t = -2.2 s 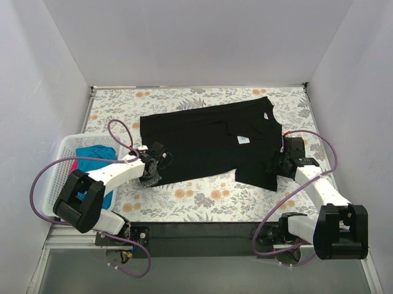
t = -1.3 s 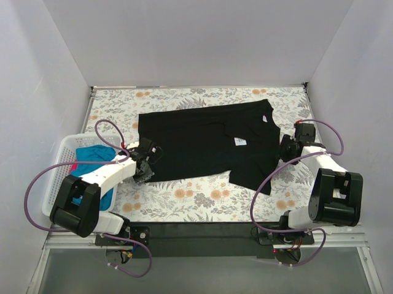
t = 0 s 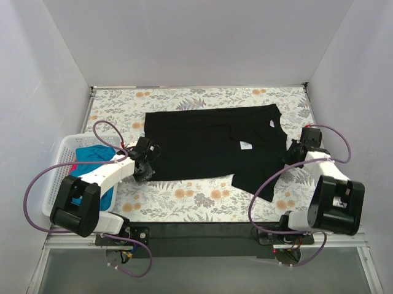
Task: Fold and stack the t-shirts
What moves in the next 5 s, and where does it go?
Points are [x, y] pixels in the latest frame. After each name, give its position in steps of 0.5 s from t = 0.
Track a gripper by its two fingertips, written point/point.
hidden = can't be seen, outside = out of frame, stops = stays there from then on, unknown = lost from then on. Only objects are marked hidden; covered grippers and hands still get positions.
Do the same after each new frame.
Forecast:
black t-shirt: [218, 146] [221, 147] [222, 140] [222, 135] [222, 134] stops
robot's left gripper: [145, 179]/[147, 179] [145, 170]/[147, 169] [147, 147]/[148, 146] [148, 141]/[149, 140] [150, 139]/[151, 139] [144, 139]/[157, 132] [139, 148]/[157, 140] [136, 159]/[154, 151] stops
robot's right gripper: [285, 162]/[285, 162] [287, 167]/[287, 167] [290, 143]/[290, 143] [287, 132]/[287, 132] [286, 138]/[286, 138] [285, 134]/[293, 139] [265, 157]/[275, 161] [265, 165]/[270, 166] [266, 143]/[266, 143] [265, 111]/[265, 111] [269, 114]/[269, 114]

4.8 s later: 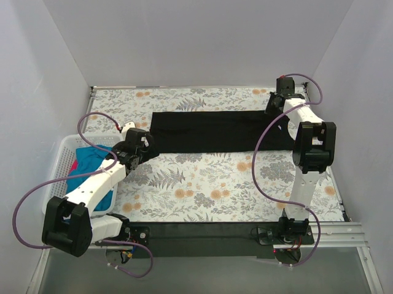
black t-shirt: [222, 131] [222, 131] [222, 131] [222, 131] [223, 132] [226, 135] [229, 139] [231, 140] [231, 139] [229, 143] [223, 154]
robot's left gripper: [136, 159]/[154, 151] [137, 159]/[155, 152] [144, 151]/[161, 144] [152, 149]/[168, 143] [151, 152]/[167, 146] [150, 153]/[165, 146] [149, 161]/[162, 153] [148, 167]/[164, 158] [165, 140]/[178, 135] [163, 156]/[176, 151] [181, 187]/[199, 183]
robot's right gripper: [268, 115]/[268, 115] [270, 113]/[270, 113] [283, 126]/[290, 130] [289, 131]/[294, 134] [284, 138]/[287, 140] [290, 148]/[290, 148] [297, 157]/[297, 157] [299, 150]/[305, 156] [276, 136]/[283, 140] [269, 131]/[275, 135] [248, 123]/[255, 126]

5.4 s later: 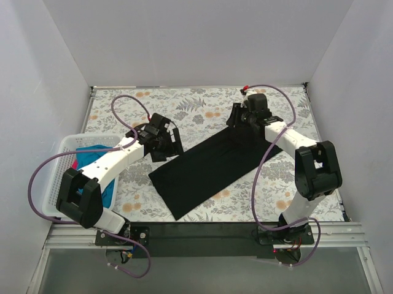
black t-shirt: [218, 162] [218, 162] [218, 162] [218, 162] [218, 162] [218, 162] [219, 161] [222, 153] [220, 151] stops
robot's left gripper: [167, 160]/[184, 155] [158, 166]/[175, 162] [159, 165]/[176, 161] [159, 165]/[176, 161] [159, 165]/[176, 161] [161, 166]/[178, 162] [169, 173]/[182, 169] [188, 185]/[200, 178] [191, 188]/[207, 181] [176, 179]/[193, 173] [178, 192]/[189, 191]
robot's right gripper: [228, 123]/[234, 123] [229, 135]/[234, 134] [232, 137]/[233, 137] [230, 138]/[230, 138] [229, 139]/[229, 139] [237, 137]/[244, 136] [262, 139]/[267, 141] [249, 113]/[252, 115] [235, 108]/[240, 110] [237, 128]/[245, 129] [227, 180]/[233, 178]

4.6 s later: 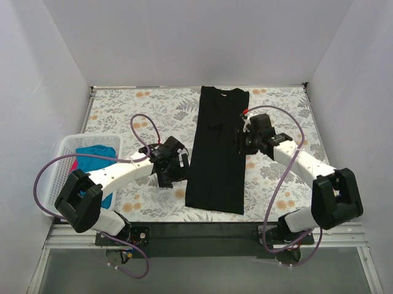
robot's left gripper: [173, 186]/[190, 181] [183, 191]/[191, 191] [187, 200]/[192, 200] [182, 203]/[192, 204] [178, 196]/[197, 194] [176, 197]/[195, 195] [176, 198]/[194, 197] [177, 199]/[195, 198] [179, 201]/[192, 201] [182, 203]/[191, 203] [184, 207]/[186, 207]
robot's right gripper: [231, 151]/[239, 150] [226, 186]/[230, 184] [230, 195]/[233, 194] [232, 198]/[237, 197] [235, 205]/[245, 204] [235, 213]/[245, 211] [236, 212]/[245, 211] [238, 212]/[238, 212] [238, 211]/[238, 211] [238, 211]/[238, 211] [236, 206]/[236, 206]

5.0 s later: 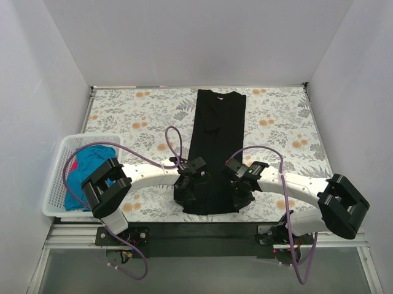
black t-shirt: [216, 153] [218, 136] [218, 131] stops
robot's left gripper: [185, 207]/[186, 207] [191, 164]/[193, 163] [193, 143]/[195, 142] [195, 134]/[197, 134] [194, 136]/[196, 136] [193, 135]/[194, 135] [191, 135]/[193, 134] [181, 137]/[194, 132] [200, 144]/[202, 143] [199, 155]/[201, 154] [199, 158]/[201, 157]
robot's right gripper: [237, 208]/[237, 208] [239, 172]/[239, 172] [241, 146]/[241, 146] [242, 141]/[242, 141] [240, 142]/[240, 142] [240, 141]/[240, 141] [239, 139]/[239, 139] [236, 138]/[243, 137] [220, 139]/[220, 139] [216, 145]/[216, 145] [222, 106]/[223, 106]

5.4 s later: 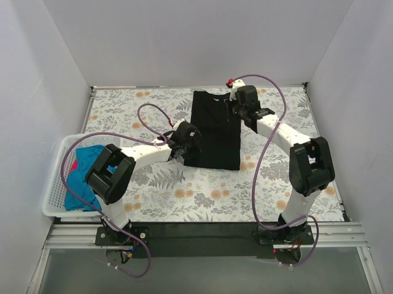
robot's left gripper: [196, 154]/[201, 152] [195, 127]/[197, 126] [188, 130]/[191, 128] [187, 133]/[192, 130] [186, 163]/[187, 162] [191, 157]/[194, 155] [192, 164]/[194, 163] [177, 161]/[189, 154] [178, 166]/[194, 162] [180, 167]/[191, 165] [189, 166]/[191, 166]
robot's right gripper: [225, 114]/[227, 114] [232, 130]/[233, 130] [231, 127]/[231, 127] [225, 140]/[226, 140] [228, 158]/[229, 158] [230, 155]/[231, 155] [236, 161]/[237, 162] [239, 152]/[243, 153] [240, 157]/[254, 157] [242, 162]/[255, 162] [238, 166]/[251, 165]

